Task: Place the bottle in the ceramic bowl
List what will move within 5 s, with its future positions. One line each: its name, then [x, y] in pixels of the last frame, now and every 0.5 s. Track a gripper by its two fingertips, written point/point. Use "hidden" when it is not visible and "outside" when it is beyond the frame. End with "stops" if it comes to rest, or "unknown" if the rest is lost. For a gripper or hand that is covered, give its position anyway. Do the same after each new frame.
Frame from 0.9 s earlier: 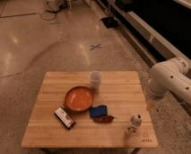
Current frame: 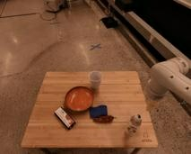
robot's right gripper: [146, 109]/[142, 91] [146, 109]/[142, 91] [146, 109]/[142, 91] [148, 114]/[143, 96] [147, 124]/[143, 105] [146, 131]/[143, 111] [139, 129]/[140, 111] [136, 126]/[141, 110] [132, 128]/[137, 111] [127, 128]/[133, 111] [126, 124]/[130, 115]

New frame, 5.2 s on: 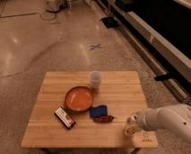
small white labeled bottle: [131, 125] [129, 112] [126, 99] [123, 94] [117, 95] [104, 95] [93, 92] [85, 91] [78, 90] [77, 97] [76, 101]
robot's right gripper: [127, 121]/[129, 116] [132, 113]/[133, 112] [127, 94]/[127, 92] [121, 88]/[122, 87] [117, 90]/[117, 88] [100, 90]/[100, 88] [90, 86]/[90, 85] [81, 91]/[81, 81] [76, 97]/[74, 75] [75, 96]/[72, 76] [84, 96]/[82, 76]

